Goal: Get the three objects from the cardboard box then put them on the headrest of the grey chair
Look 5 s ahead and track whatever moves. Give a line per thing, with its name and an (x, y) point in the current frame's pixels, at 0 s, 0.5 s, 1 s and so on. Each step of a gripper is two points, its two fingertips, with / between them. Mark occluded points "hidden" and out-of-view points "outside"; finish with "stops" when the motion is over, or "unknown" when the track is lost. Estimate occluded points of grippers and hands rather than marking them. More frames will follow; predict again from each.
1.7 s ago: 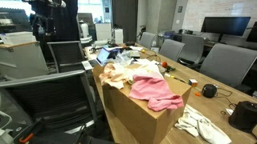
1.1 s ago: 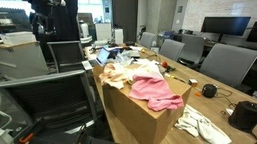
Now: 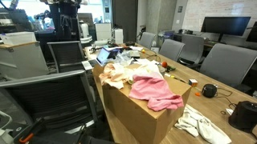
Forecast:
peach t-shirt: (116, 75) (116, 75) (116, 75) (116, 75) (116, 75) (116, 75) (116, 75) (116, 75) (116, 76) (116, 75) (116, 70)
gripper: (73, 40)/(66, 36) (89, 41)/(85, 37) (99, 50)/(98, 47) (104, 59)/(105, 56) (103, 66)/(106, 62) (105, 70)/(108, 65) (105, 77)/(109, 72) (106, 78)/(110, 73) (107, 78)/(110, 75) (108, 76)/(108, 76) (107, 59)/(107, 59)

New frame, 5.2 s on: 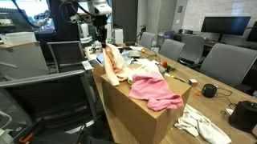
peach t-shirt: (116, 66) (103, 56) (91, 49) (79, 43) (70, 39) (65, 38) (63, 38) (67, 40) (66, 42) (64, 44) (63, 45)
gripper: (104, 48)/(105, 48) (90, 27)/(90, 26) (77, 19)/(77, 19) (64, 8)/(64, 7) outside outside outside outside outside outside outside

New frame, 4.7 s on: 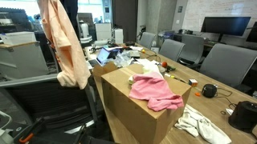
peach t-shirt: (64, 44) (63, 45) (62, 47) (62, 54) (67, 75) stops
gripper: outside outside outside (44, 1)/(42, 1) outside (62, 6)/(57, 4) (78, 20)/(76, 16) (93, 37)/(95, 33) (103, 51)/(109, 46) (105, 67)/(114, 61) (117, 76)/(129, 71)

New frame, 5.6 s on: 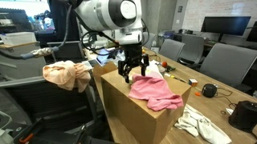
pink cloth: (155, 92) (155, 92) (155, 92) (155, 92) (155, 92) (156, 93) (157, 93) (157, 92) (148, 87) (138, 82) (128, 72)
gripper: (129, 83)/(143, 76) (130, 78)/(145, 71) (131, 74)/(144, 66) (130, 82)/(142, 74) (131, 90)/(143, 82) (134, 93)/(146, 85) (137, 91)/(146, 86) (142, 89)/(143, 88) (143, 84)/(144, 83) (137, 68)/(138, 67) (124, 51)/(125, 50)

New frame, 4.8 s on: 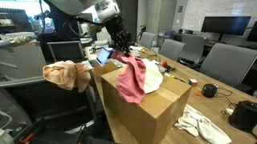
pink cloth: (131, 77) (123, 63) (116, 47) (98, 42) (80, 38) (62, 33) (48, 31) (35, 30) (26, 33) (21, 37) (19, 42)
gripper: (129, 57)/(130, 56) (120, 43)/(121, 42) (112, 28)/(113, 27) (93, 17)/(94, 16) (76, 18)/(76, 17) (63, 20)/(63, 19) (52, 17)/(52, 16) (36, 15)/(35, 15) (26, 19)/(24, 18) (17, 23)/(16, 23) (12, 26)/(11, 26)

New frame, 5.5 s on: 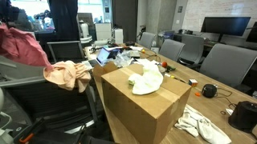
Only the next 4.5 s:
pink cloth: (17, 47) (17, 52) (16, 61) (16, 72) (16, 73) (18, 74) (22, 77) (24, 80) (25, 79) (25, 77)
gripper: (13, 31)/(11, 31) (13, 37)/(11, 37) (6, 48)/(5, 48) outside outside (1, 62)/outside (8, 68)/(7, 68) (14, 75)/(14, 75) (18, 74)/(18, 73) (25, 68)/(25, 68)

